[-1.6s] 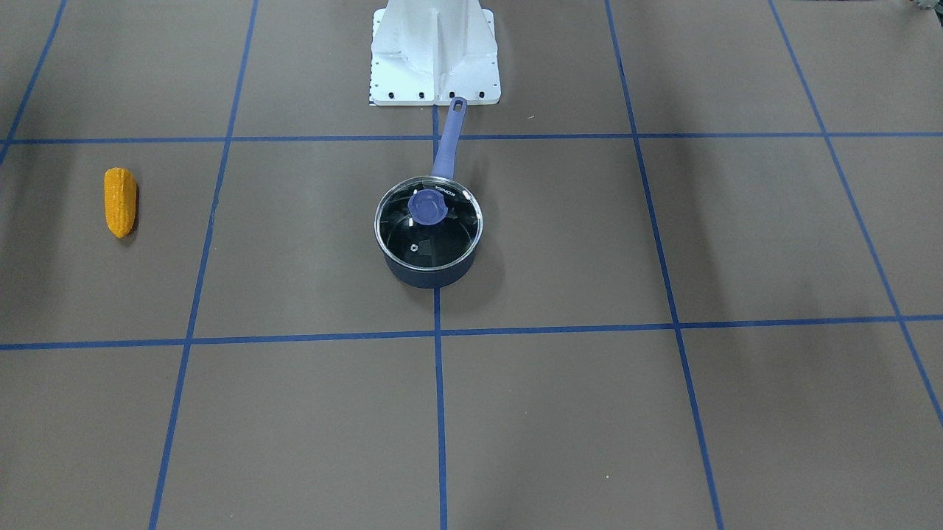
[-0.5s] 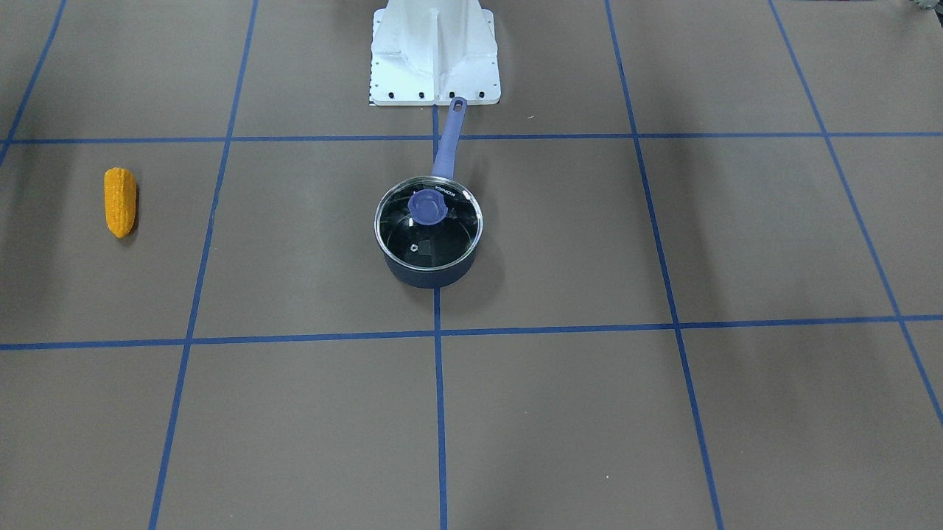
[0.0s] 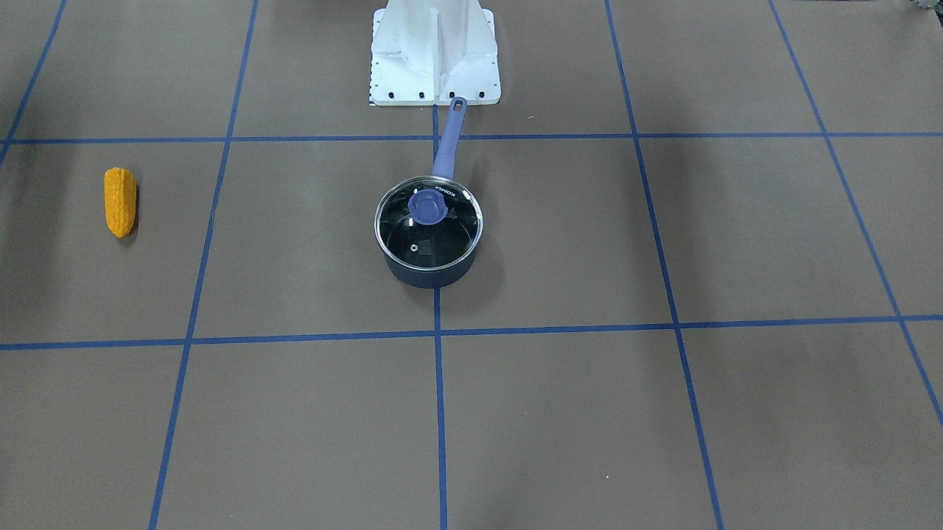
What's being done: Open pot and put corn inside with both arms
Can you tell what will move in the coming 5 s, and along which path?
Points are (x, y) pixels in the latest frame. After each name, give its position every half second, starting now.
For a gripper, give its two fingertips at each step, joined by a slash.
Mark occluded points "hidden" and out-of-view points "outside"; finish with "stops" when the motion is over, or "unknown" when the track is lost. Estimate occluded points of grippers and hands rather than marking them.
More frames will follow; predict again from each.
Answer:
robot's left gripper: outside outside outside (816, 262)/(754, 251) (625, 241)/(567, 242) (501, 222)/(445, 228) (445, 208)/(390, 217) (452, 208)/(398, 219) (456, 211)/(405, 221) (447, 211)/(407, 219) (443, 210)/(408, 217)

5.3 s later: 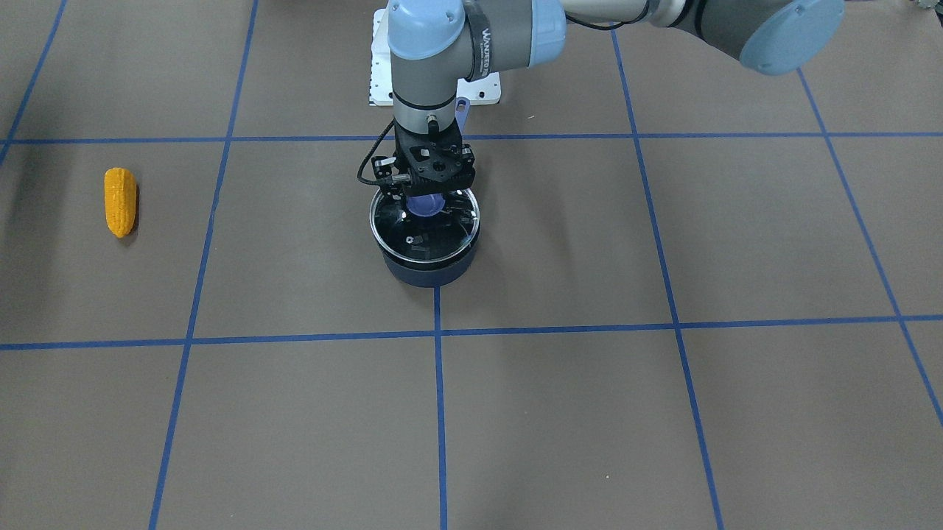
glass lid with blue knob: (424, 219) (520, 219) (616, 219) (697, 222) (741, 231) (785, 240) (771, 241) (753, 243) stops
robot's left gripper: (441, 203)/(406, 209) (477, 165)/(440, 167) (604, 178)/(565, 176) (750, 220)/(713, 211) (827, 231)/(792, 220) (821, 238)/(790, 226) (793, 236)/(762, 225) (778, 239)/(747, 228) (788, 243)/(741, 227) (806, 242)/(757, 224) outside/(885, 232)

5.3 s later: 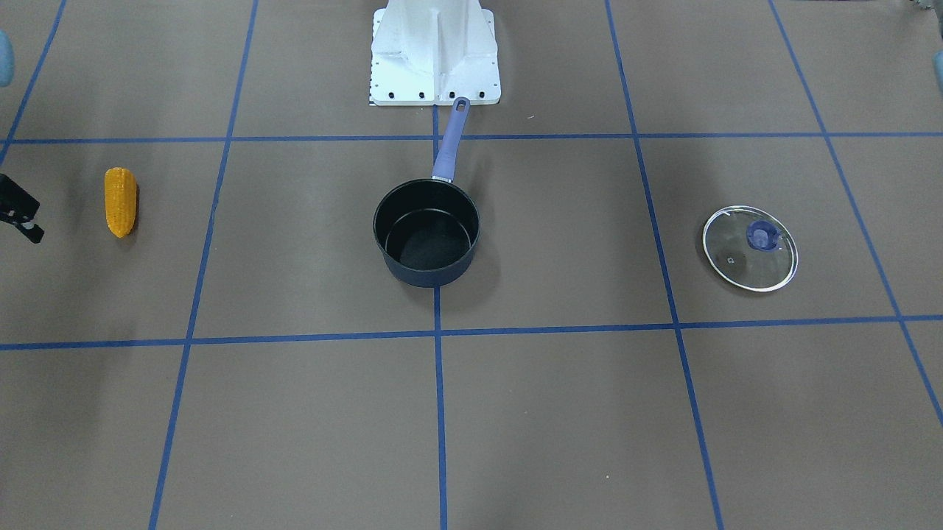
yellow corn cob: (119, 202) (119, 202) (119, 202) (129, 207) (162, 223) (196, 239) (250, 247) (347, 236) (429, 228) (430, 233) (431, 239)
robot's right gripper: (53, 240)/outside (125, 203)/(68, 211) (145, 186)/(92, 194) (145, 196)/(104, 204) (142, 200)/(118, 205) (173, 216)/(151, 222) (281, 238)/(256, 241) (408, 218)/(383, 219) (446, 222)/(423, 222) (459, 231)/(407, 232) (405, 254)/(345, 257)

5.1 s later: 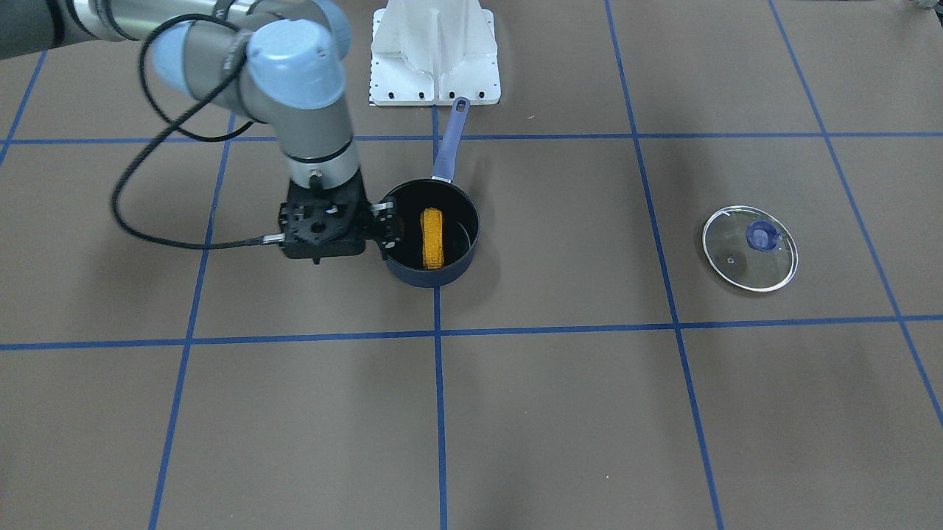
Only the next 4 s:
robot's right gripper: (363, 267)/(299, 272) (109, 310)/(33, 329) outside outside outside outside stops

